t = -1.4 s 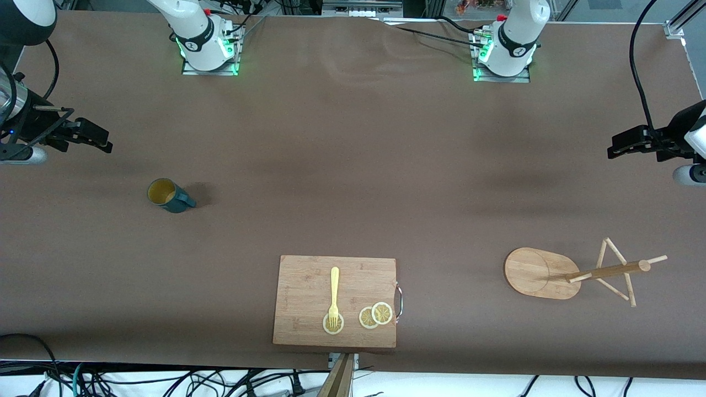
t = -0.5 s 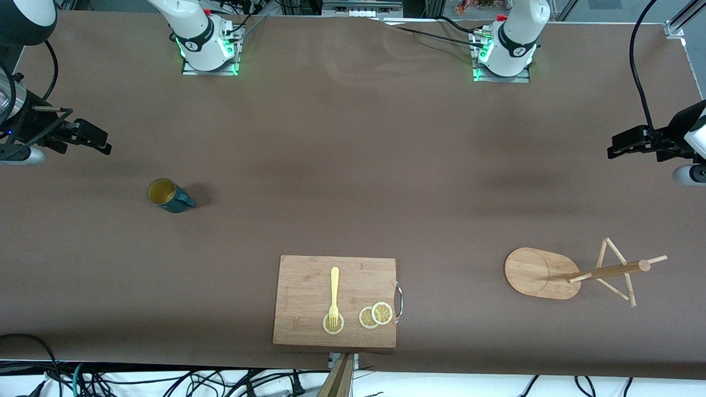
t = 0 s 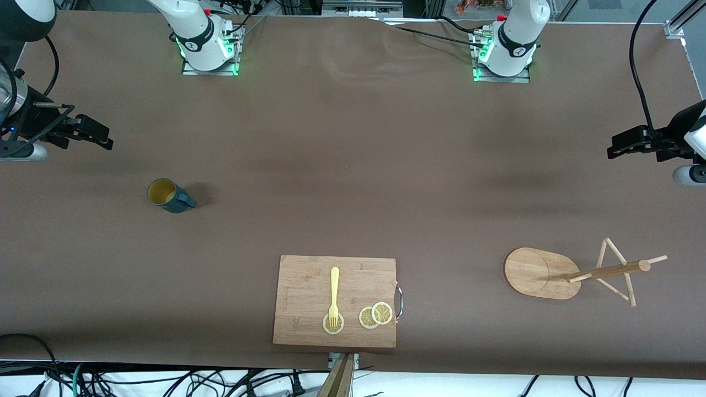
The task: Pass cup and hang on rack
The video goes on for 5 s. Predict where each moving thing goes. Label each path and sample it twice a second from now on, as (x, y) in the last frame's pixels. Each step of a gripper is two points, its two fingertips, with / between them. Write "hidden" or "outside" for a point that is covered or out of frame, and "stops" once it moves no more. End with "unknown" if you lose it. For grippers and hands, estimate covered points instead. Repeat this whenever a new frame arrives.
teal mug with yellow inside: (170, 195) (170, 195) (170, 195) (170, 195) (170, 195) (170, 195) (172, 195) (176, 192) (193, 188) (259, 191) (344, 198)
robot's right gripper: (69, 145)/(109, 146) (69, 142)/(109, 143) (76, 148)/(115, 149) (103, 177)/(138, 179) (122, 187)/(154, 186) (136, 196)/(161, 195) (154, 196)/(157, 196) (154, 195)/(156, 195) (166, 189)/(168, 189) (226, 188)/(228, 188) (328, 193)/(330, 194)

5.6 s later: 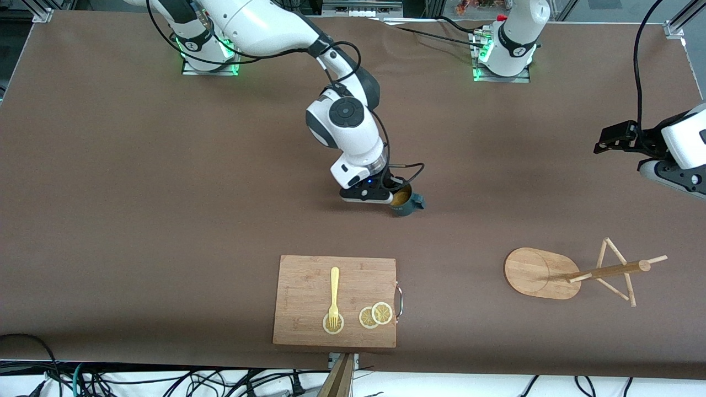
robot's left gripper: (597, 149)/(638, 165) (584, 144)/(617, 168) (553, 138)/(580, 165) (531, 142)/(554, 171) (492, 154)/(509, 185) (459, 158)/(471, 189) (446, 161)/(452, 193) (446, 167)/(449, 198) (441, 174)/(443, 204) (434, 181)/(437, 210) (430, 189)/(433, 217)
robot's right gripper: (385, 198)/(386, 198) (390, 192)/(392, 191) (384, 193)/(393, 192) (356, 187)/(386, 187) (279, 168)/(317, 171) (132, 157)/(178, 160) (100, 175)/(143, 172) (90, 167)/(131, 161) (61, 153)/(102, 149) (66, 151)/(108, 147) (68, 148)/(109, 144)

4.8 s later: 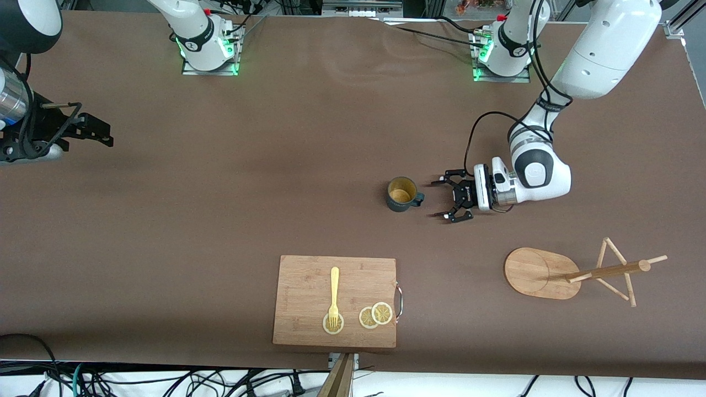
teal mug with yellow inside: (404, 194) (404, 194) (404, 194) (404, 194) (404, 194) (411, 200) (434, 197) (464, 176) (516, 161) (550, 174) (573, 198)
robot's left gripper: (431, 186)/(435, 214) (427, 190)/(430, 219) (418, 185)/(419, 213) (416, 181)/(416, 209) (413, 185)/(413, 203) (421, 197)/(421, 203) (437, 197)/(437, 204) (478, 168)/(478, 175) (530, 149)/(529, 156) (564, 159)/(562, 163) (586, 179)/(581, 181)

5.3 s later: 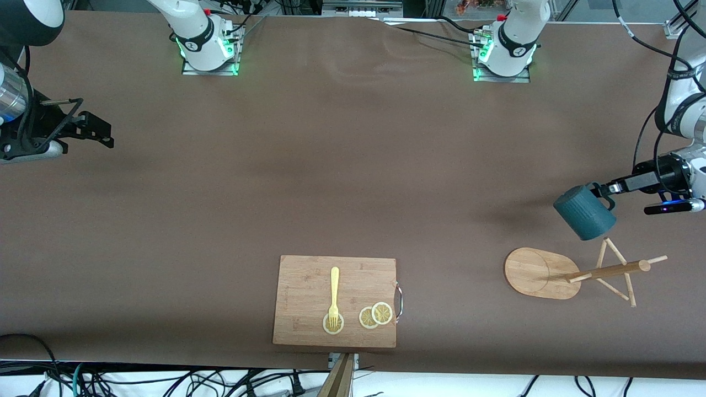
teal mug with yellow inside: (586, 212) (600, 228) (603, 238) (604, 243) stops
robot's left gripper: (598, 193)/(592, 195) (612, 211)/(605, 212) (614, 220)/(606, 220) (615, 225)/(607, 225) (610, 226)/(603, 226) (620, 224)/(596, 226) (615, 206)/(587, 208) (607, 162)/(595, 168) (600, 146)/(616, 156) (591, 151)/(628, 157) (610, 139)/(656, 145)

